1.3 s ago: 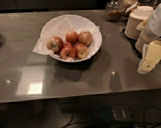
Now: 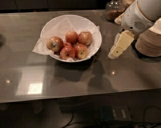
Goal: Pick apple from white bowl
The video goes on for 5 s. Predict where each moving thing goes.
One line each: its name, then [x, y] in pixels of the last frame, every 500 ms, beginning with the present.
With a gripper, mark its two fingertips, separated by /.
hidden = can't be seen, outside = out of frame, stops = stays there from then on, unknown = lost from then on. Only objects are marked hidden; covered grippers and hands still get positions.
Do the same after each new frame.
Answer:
robot gripper with cream fingers: [111, 57]/[116, 22] [98, 51]/[103, 19] [91, 49]/[94, 18] [82, 46]/[84, 17] [73, 44]/[74, 19] [64, 42]/[64, 21] [60, 43]/[60, 24] [58, 46]/[58, 28] [56, 49]/[57, 31] [53, 50]/[55, 32] [53, 51]/[54, 34]

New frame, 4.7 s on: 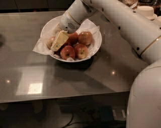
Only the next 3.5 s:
red-yellow apple with sticker: [55, 44] [55, 44] [55, 44] [55, 44] [57, 42] [61, 37] [69, 31] [74, 27]
robot gripper with cream fingers: [53, 50]/[54, 33] [53, 51]/[54, 35] [53, 51]/[55, 38] [53, 51]/[55, 38] [54, 49]/[57, 35] [58, 46]/[60, 31] [66, 41]/[67, 24] [71, 37]/[72, 20]

